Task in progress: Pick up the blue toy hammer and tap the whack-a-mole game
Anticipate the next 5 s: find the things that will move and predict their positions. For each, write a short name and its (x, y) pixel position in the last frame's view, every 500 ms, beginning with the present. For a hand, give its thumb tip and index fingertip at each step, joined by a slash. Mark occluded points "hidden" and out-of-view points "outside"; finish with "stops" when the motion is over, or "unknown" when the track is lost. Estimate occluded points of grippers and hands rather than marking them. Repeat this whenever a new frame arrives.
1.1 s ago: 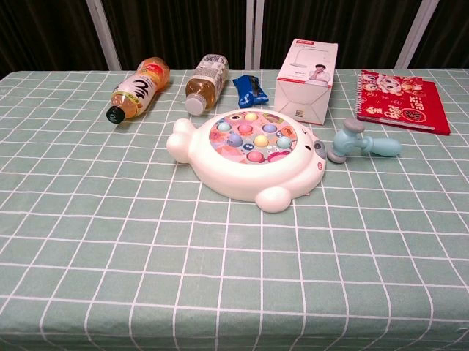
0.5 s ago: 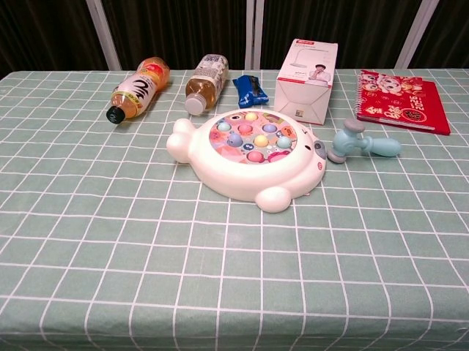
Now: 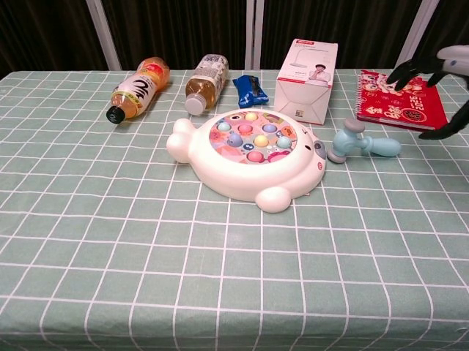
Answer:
blue toy hammer: (362, 143) (362, 143) (362, 143) (362, 143) (363, 143) (363, 141) (363, 137) (361, 95) (317, 112) (308, 111) (294, 110)
right robot hand: (419, 137)/(387, 82) (368, 149)/(350, 118) (361, 151)/(350, 122) (358, 150)/(350, 125) (357, 150)/(350, 125) (356, 147)/(350, 124) (355, 143)/(350, 119) (355, 103)/(341, 74) (311, 118)/(291, 89) (300, 119)/(281, 89) (287, 118)/(266, 88)

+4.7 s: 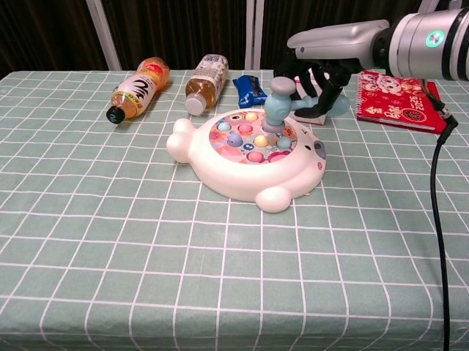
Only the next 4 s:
blue toy hammer: (302, 105) (289, 113) (311, 94) (302, 99) (309, 91) (367, 113) (379, 130) (374, 140) (369, 135)
right robot hand: (295, 113)/(276, 83) (281, 121)/(260, 91) (303, 102)/(284, 74) (294, 107)/(278, 79) (300, 99)/(284, 72) (359, 119)/(347, 94) (373, 139)/(358, 112) (378, 150)/(357, 116) (399, 140)/(369, 81)

